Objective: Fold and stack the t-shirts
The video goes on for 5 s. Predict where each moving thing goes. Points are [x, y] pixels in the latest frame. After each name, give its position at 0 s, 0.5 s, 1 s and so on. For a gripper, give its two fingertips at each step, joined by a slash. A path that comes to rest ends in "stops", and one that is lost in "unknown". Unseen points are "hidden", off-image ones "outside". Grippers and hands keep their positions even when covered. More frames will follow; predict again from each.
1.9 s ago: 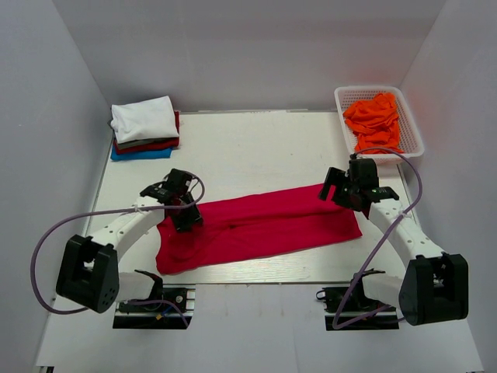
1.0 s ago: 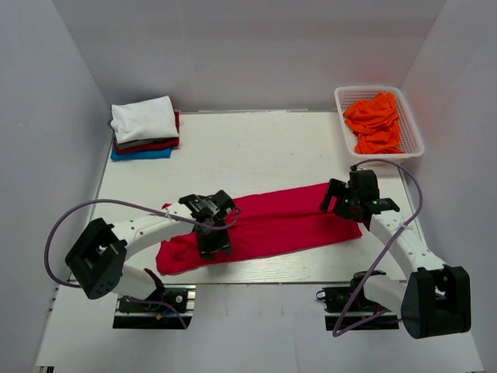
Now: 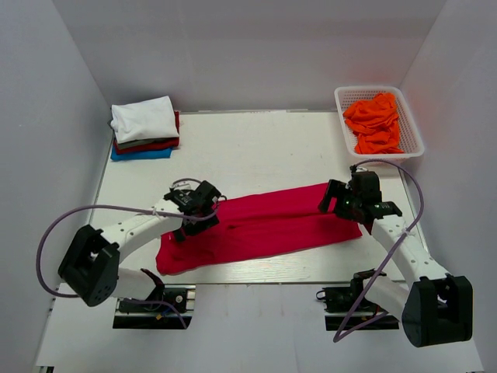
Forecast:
crimson t-shirt: [256, 229] [255, 232] [255, 232] [254, 233] [254, 233] [259, 226] [270, 213] [279, 201] stops
robot's left gripper: [185, 237]/[208, 226] [184, 265]/[207, 251] [193, 235]/[217, 221] [188, 258]/[212, 247] [201, 218]/[226, 209] [192, 250]/[197, 247] [218, 198]/[219, 198] [263, 141]/[268, 138] [260, 135]/[276, 125] [236, 160]/[257, 154] [243, 272]/[266, 274]
robot's right gripper: [319, 206]/[342, 212] [319, 207]/[341, 213] [319, 207]/[341, 213] [308, 196]/[330, 201] [303, 201]/[324, 206] [303, 196]/[324, 201] [290, 214]/[310, 217] [273, 274]/[292, 273] [266, 259]/[285, 255] [283, 244]/[304, 247] [308, 252]/[333, 260]

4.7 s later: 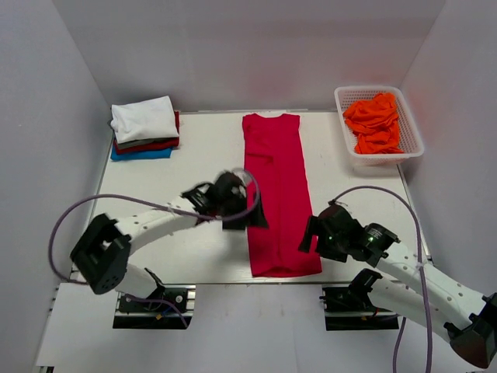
crimson t-shirt: [279, 198] [279, 198] [279, 198] [278, 195] [276, 181] [276, 169] [276, 165] [275, 163] stops
robot's left gripper: [246, 229]/[268, 227] [243, 276]/[264, 279] [253, 269]/[263, 270] [259, 266]/[259, 266] [263, 233]/[263, 233] [260, 195]/[260, 195] [254, 174]/[254, 174] [247, 163]/[258, 161] [227, 143]/[248, 138] [230, 206]/[250, 203] [246, 201]/[250, 201]
robot's right gripper: [299, 248]/[323, 254] [308, 254]/[332, 262] [303, 263]/[321, 271] [310, 263]/[310, 263] [303, 225]/[303, 225] [300, 187]/[300, 187] [297, 168]/[297, 168] [293, 163]/[294, 163] [287, 145]/[307, 152] [298, 199]/[319, 205] [298, 200]/[307, 203]

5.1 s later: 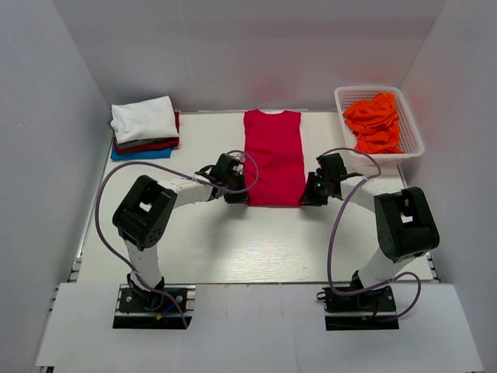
crimson t-shirt: [273, 159] [271, 168] [269, 179] [267, 183] [265, 179] [264, 175] [256, 171] [246, 167] [215, 144] [176, 121] [149, 109]
robot's left gripper: [249, 201]/[249, 201] [245, 219]/[245, 219] [242, 192]/[242, 192] [234, 174]/[234, 174] [232, 159]/[233, 158] [220, 157]/[240, 148] [231, 179]/[248, 173] [239, 171]/[239, 171] [199, 128]/[200, 128] [157, 89]/[157, 89] [132, 105]/[133, 105]
robot's right gripper: [300, 202]/[302, 202] [305, 216]/[305, 216] [304, 186]/[304, 186] [295, 160]/[295, 160] [287, 143]/[287, 143] [278, 136]/[294, 143] [292, 154]/[310, 160] [302, 152]/[322, 158] [312, 155]/[334, 161] [315, 158]/[336, 166] [313, 152]/[334, 160]

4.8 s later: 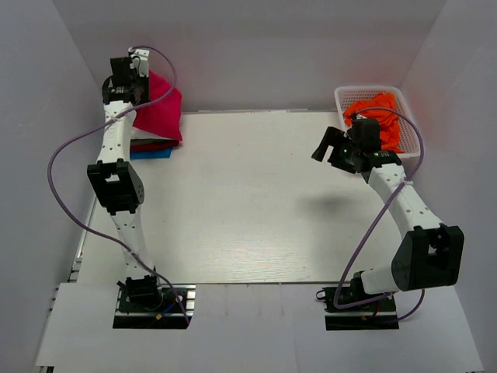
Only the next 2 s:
crimson t-shirt: [154, 107] [142, 112] stops
robot's left gripper: [143, 96]/[144, 96] [114, 108]/[117, 107] [96, 114]/[119, 107] [140, 153]/[162, 141] [152, 175]/[174, 166]
robot's right gripper: [314, 155]/[335, 163] [312, 153]/[332, 162] [311, 153]/[332, 161] [315, 171]/[337, 177] [315, 190]/[336, 196]

